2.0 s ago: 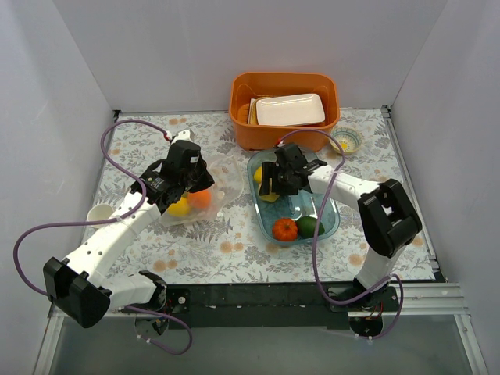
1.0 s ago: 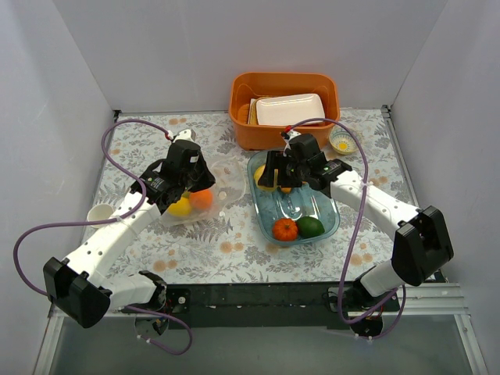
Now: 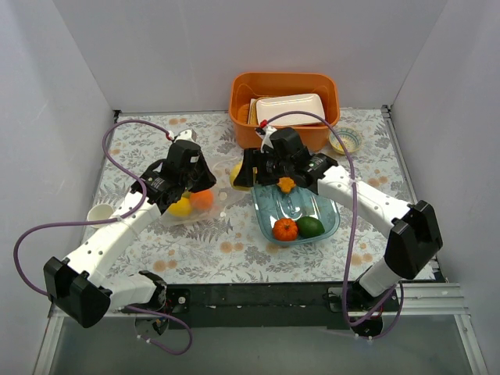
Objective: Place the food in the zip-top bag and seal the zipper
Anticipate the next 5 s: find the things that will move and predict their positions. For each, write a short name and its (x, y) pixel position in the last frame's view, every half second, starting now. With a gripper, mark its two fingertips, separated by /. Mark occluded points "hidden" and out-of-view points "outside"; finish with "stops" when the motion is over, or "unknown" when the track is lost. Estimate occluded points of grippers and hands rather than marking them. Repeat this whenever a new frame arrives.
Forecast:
round pale yellow fruit: (241, 177) (225, 179) (220, 188) (219, 187) (226, 197) stops
knobbly orange ginger root: (287, 180) (287, 180) (287, 180) (287, 180) (287, 180) (287, 180) (287, 180) (291, 175) (292, 173) (279, 176) (260, 183)
bright yellow lemon: (180, 206) (181, 210) (182, 217) (183, 212) (182, 210) stops
robot's left gripper: (213, 179)/(215, 178) (212, 178)/(213, 177) (206, 174)/(207, 174) (186, 167)/(188, 166) (206, 184)/(207, 183) (208, 183)/(210, 182) (208, 183)/(210, 182) (208, 183)/(209, 182) (208, 183)/(210, 182) stops
robot's right gripper: (235, 182)/(251, 180) (216, 179)/(232, 176) (220, 174)/(240, 167) (265, 175)/(289, 173) (283, 179)/(306, 184) (277, 185)/(293, 193) (279, 186)/(292, 192) (285, 187)/(289, 189) (290, 184)/(294, 185) (279, 194)/(283, 194) (265, 204)/(268, 202)

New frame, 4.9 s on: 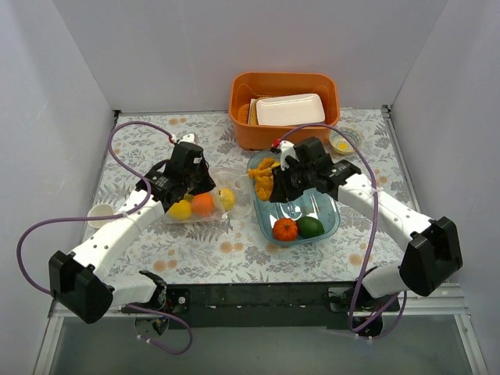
knobbly orange ginger root: (264, 178) (243, 197) (232, 196) (229, 197) (222, 196) (219, 189) (208, 194) (194, 202) (190, 204) stops
robot's right gripper: (270, 199)/(273, 197) (256, 217)/(259, 214) (246, 209)/(249, 206) (244, 212)/(247, 208) (232, 206)/(235, 203) (223, 205)/(226, 204) (213, 202)/(217, 200) (213, 202)/(227, 194) (250, 178)/(272, 171) (293, 207)/(318, 203) (301, 230)/(325, 223)

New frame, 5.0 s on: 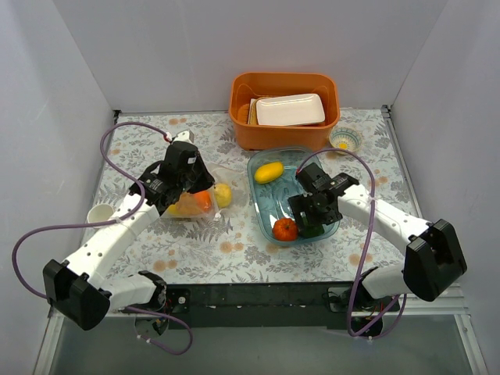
green avocado: (310, 227) (310, 227) (310, 226) (307, 222) (303, 214) (302, 212) (302, 211) (303, 209) (290, 196) (257, 185) (225, 193)
robot's right gripper: (301, 230)/(325, 223) (300, 226)/(319, 221) (298, 228)/(319, 223) (297, 228)/(316, 223) (292, 213)/(310, 212) (286, 212)/(309, 211) (292, 209)/(315, 207) (295, 211)/(312, 209) (283, 196)/(300, 195) (249, 186)/(263, 186) (217, 192)/(230, 191)

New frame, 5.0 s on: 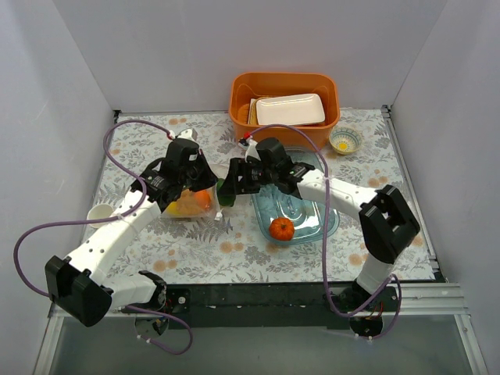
green avocado: (226, 193) (212, 197) (209, 198) (209, 198) (209, 198) (209, 198) (210, 199) stops
oblong yellow mango: hidden (268, 173) (268, 173) (268, 173) (268, 173) (269, 173) (269, 173) (270, 173) (273, 174) (279, 176) (280, 176)
robot's right gripper: (219, 193)/(231, 192) (208, 192)/(224, 189) (231, 179)/(251, 175) (274, 188)/(294, 196) (269, 170)/(287, 180) (266, 164)/(283, 175) (267, 170)/(283, 179) (267, 169)/(280, 176) (265, 170)/(281, 179) (269, 173)/(282, 179) (275, 192)/(289, 191)

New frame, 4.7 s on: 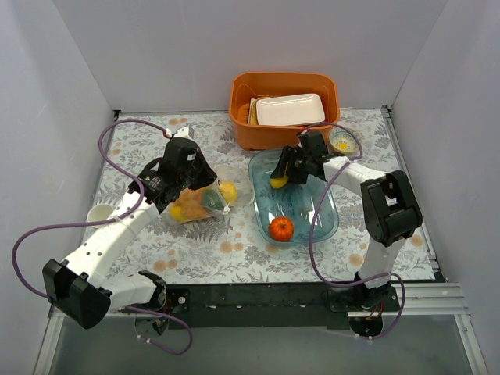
oblong yellow mango: (281, 177) (279, 175) (277, 171) (283, 172) (285, 174) (282, 176) (279, 177) (276, 178) (274, 179) (274, 177) (270, 177)
robot's right gripper: (272, 177)/(285, 181) (276, 195)/(291, 192) (277, 193)/(296, 190) (275, 176)/(294, 171) (275, 170)/(292, 160) (273, 178)/(288, 167) (274, 187)/(290, 178) (268, 178)/(285, 168) (267, 183)/(280, 174) (267, 184)/(280, 176) (267, 176)/(282, 169)

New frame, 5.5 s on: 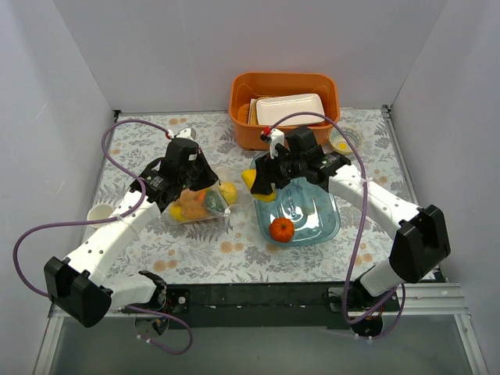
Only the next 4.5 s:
oblong yellow mango: (259, 185) (242, 194) (227, 190) (220, 187) (223, 191) (232, 196) stops
robot's right gripper: (251, 190)/(264, 181) (235, 199)/(247, 190) (216, 190)/(227, 183) (207, 187)/(221, 185) (205, 183)/(221, 180) (214, 178)/(232, 174) (239, 187)/(245, 186) (264, 198)/(285, 196) (285, 221)/(305, 222) (278, 225)/(297, 226)

